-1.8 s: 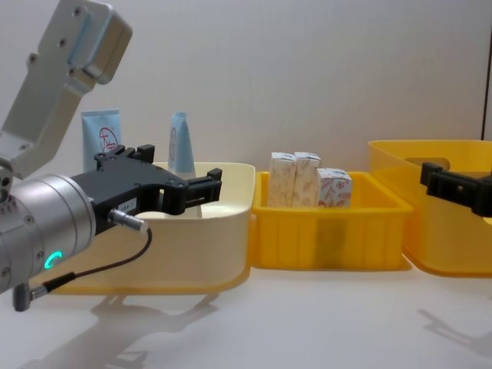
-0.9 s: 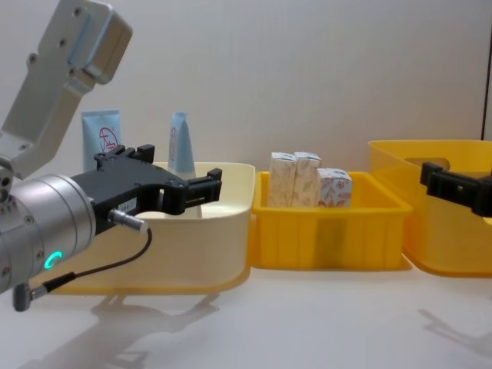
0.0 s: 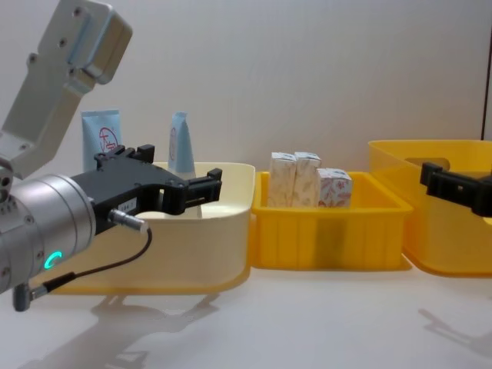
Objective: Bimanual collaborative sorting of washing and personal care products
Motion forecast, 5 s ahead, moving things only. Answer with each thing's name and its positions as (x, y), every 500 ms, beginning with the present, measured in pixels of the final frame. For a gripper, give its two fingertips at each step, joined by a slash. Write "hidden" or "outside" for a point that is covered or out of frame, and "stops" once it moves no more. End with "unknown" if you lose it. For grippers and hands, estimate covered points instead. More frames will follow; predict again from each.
right gripper: (427, 173)/(490, 165) (411, 181)/(479, 171) (387, 173)/(454, 167) (361, 143)/(423, 143) (342, 144)/(403, 145) (327, 158)/(388, 157) (311, 172)/(373, 170) (308, 181)/(364, 178) (312, 186)/(358, 184) (316, 191)/(353, 189) (316, 186)/(352, 184)

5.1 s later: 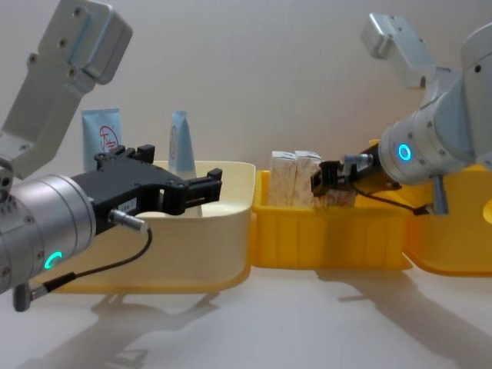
red floral tissue pack: (334, 205) (338, 163) (388, 122) (438, 81) (471, 70) (470, 117) (467, 143) hidden hidden hidden hidden
left gripper: (148, 154)/(215, 180) (148, 154)/(215, 180) (148, 154)/(215, 180) (148, 154)/(215, 180) (148, 154)/(215, 180) (148, 154)/(215, 180) (148, 154)/(215, 180) (149, 152)/(217, 179) (152, 151)/(216, 177) (145, 152)/(205, 177) (143, 153)/(200, 176)
right gripper: (316, 185)/(352, 184) (322, 145)/(358, 144) (376, 105)/(408, 103) (429, 64)/(459, 63) (464, 53)/(490, 52) (459, 90)/(490, 88) (448, 103)/(490, 101) (437, 106)/(490, 105) stops

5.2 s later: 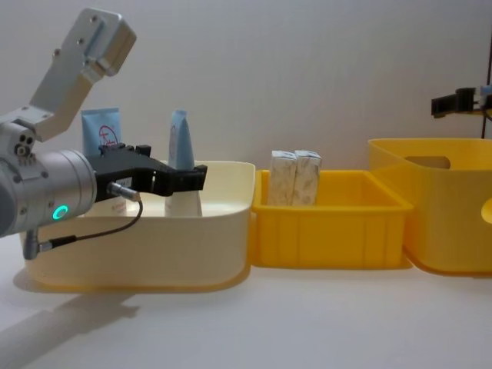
blue and white cleanser tube: (183, 183) (183, 183) (185, 182) (188, 181) (191, 181) (191, 181) (191, 181) (207, 131) (223, 66) (228, 39) (231, 32)
left gripper: (145, 154)/(201, 175) (151, 153)/(206, 173) (164, 153)/(210, 170) (177, 154)/(211, 165) (190, 157)/(205, 162) (192, 158)/(204, 161) (192, 158)/(204, 161) (208, 106)/(219, 111) (221, 31)/(233, 35) (217, 5)/(230, 6) (218, 0)/(231, 0)
right gripper: (436, 108)/(490, 106) (436, 108)/(490, 106) (436, 108)/(490, 106) (436, 108)/(490, 106) (436, 108)/(490, 106) (436, 108)/(490, 106) (436, 108)/(490, 106) (436, 108)/(490, 106) (435, 108)/(490, 106) (411, 104)/(475, 98) (375, 103)/(433, 91)

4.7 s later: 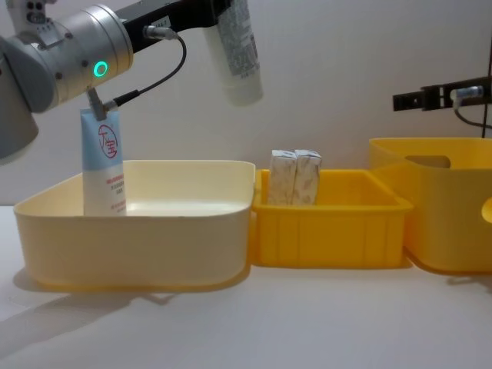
blue and white cleanser tube: (229, 33) (232, 32) (241, 34) (243, 40) (245, 46) (248, 54) (253, 55) (252, 56) (251, 58) (258, 56) (294, 44)
left gripper: (217, 0)/(230, 0) (218, 0)/(231, 0) (227, 0)/(240, 0) (232, 0)/(245, 1) (235, 2)/(248, 5) (237, 7)/(250, 11) (242, 6)/(255, 11) (246, 4)/(259, 9) (247, 4)/(260, 8) (245, 4)/(262, 8) (237, 2)/(269, 8)
right gripper: (397, 102)/(462, 94) (360, 104)/(414, 89) (334, 101)/(384, 81) (299, 106)/(343, 76) (272, 105)/(311, 68) (256, 100)/(294, 62) (237, 108)/(271, 73) (227, 113)/(254, 86) (225, 113)/(248, 91) (232, 112)/(255, 89) (268, 101)/(293, 79)

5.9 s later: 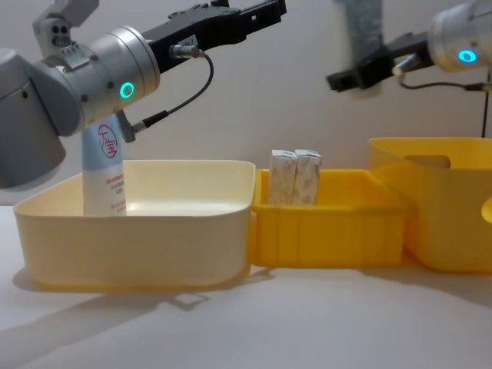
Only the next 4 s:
blue and white cleanser tube: (359, 23) (414, 34) (432, 98) (445, 171) (473, 216) stops
right gripper: (332, 82)/(361, 62) (391, 92)/(422, 74) (419, 116)/(455, 100) (437, 140)/(477, 125) (445, 148)/(485, 134) (447, 143)/(486, 129) outside outside outside

